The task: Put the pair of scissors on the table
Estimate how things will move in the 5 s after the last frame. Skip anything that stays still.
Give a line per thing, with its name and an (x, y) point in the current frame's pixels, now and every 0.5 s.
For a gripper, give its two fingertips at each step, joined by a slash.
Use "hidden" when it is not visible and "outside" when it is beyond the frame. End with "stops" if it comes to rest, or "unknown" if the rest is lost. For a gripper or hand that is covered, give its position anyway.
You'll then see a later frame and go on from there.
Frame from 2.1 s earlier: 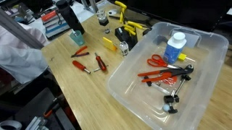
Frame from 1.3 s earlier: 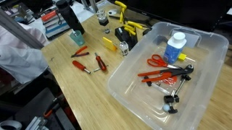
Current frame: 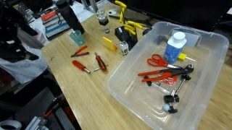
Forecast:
gripper: (37, 57)/(35, 35) (57, 49)/(59, 20) (98, 69)/(104, 36) (106, 66)/(111, 34) (106, 67)/(111, 35) (126, 79)/(135, 48) (141, 72)/(151, 46) (147, 67)/(155, 45) (146, 66)/(154, 44) (146, 64)/(153, 43) (149, 63)/(155, 43)

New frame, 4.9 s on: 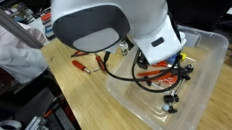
red-handled scissors: (162, 62) (162, 62) (162, 62) (162, 62) (162, 62) (162, 63) (162, 63) (162, 63) (162, 62) (162, 60) (161, 56)
gripper: (148, 63)/(155, 43) (149, 61)/(155, 41) (150, 61)/(155, 41) (151, 65)/(156, 48) (151, 64)/(156, 48) (153, 67)/(158, 51) (155, 67)/(161, 51) (154, 66)/(159, 53) (154, 65)/(156, 58) (154, 65)/(156, 58) (154, 57)/(156, 50)

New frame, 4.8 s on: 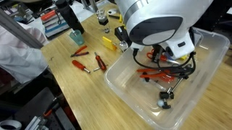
red-handled scissors: (161, 58) (161, 52) (160, 47) (159, 41) (141, 40) (123, 39) (107, 40) (101, 48) (105, 54) hidden hidden
gripper: (153, 61)/(155, 54) (154, 55)/(156, 47) (155, 53)/(157, 45) (152, 46)/(155, 37) (135, 38)/(138, 27) (117, 41)/(117, 32) (103, 45)/(101, 37) (95, 54)/(94, 47) (97, 60)/(97, 53) (112, 59)/(114, 52) (115, 60)/(117, 53)

